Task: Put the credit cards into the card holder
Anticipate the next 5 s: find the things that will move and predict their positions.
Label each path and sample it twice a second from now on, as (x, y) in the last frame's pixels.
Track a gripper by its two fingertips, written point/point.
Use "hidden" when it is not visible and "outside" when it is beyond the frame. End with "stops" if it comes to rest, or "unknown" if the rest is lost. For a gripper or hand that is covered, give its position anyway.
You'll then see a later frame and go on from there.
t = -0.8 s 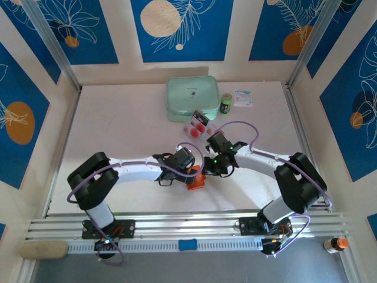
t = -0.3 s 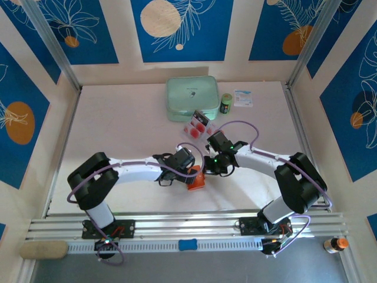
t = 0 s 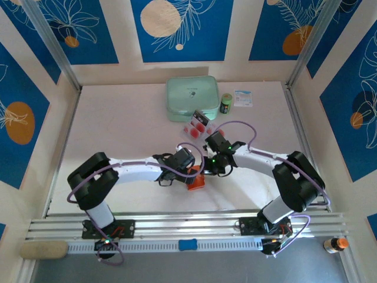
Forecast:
robot's left gripper: (172, 168)/(190, 175) (171, 168)/(190, 175) (170, 170)/(189, 176) (169, 174)/(188, 177) (168, 173)/(187, 177) (168, 173)/(187, 177) (168, 173)/(187, 177) (168, 173)/(187, 177) (168, 173)/(187, 177) (168, 172)/(188, 176) (158, 155)/(179, 156)
robot's right gripper: (203, 172)/(203, 172) (200, 173)/(200, 173) (199, 175)/(199, 175) (198, 176)/(198, 176) (198, 176)/(198, 176) (201, 173)/(201, 173) (200, 175)/(200, 175) (198, 177)/(198, 177) (199, 177)/(199, 177) (199, 175)/(205, 178) (210, 162)/(224, 169)

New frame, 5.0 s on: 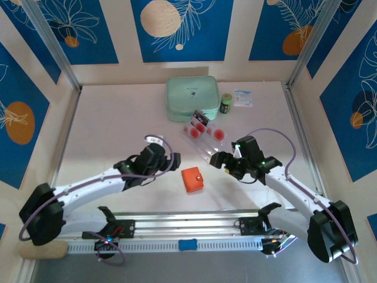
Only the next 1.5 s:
robot's left gripper: (155, 154)/(176, 156) (119, 152)/(142, 149) (94, 144)/(117, 140) (104, 139)/(126, 138)
robot's right gripper: (212, 163)/(226, 170) (229, 158)/(247, 166) (260, 138)/(280, 148) (252, 132)/(272, 137)

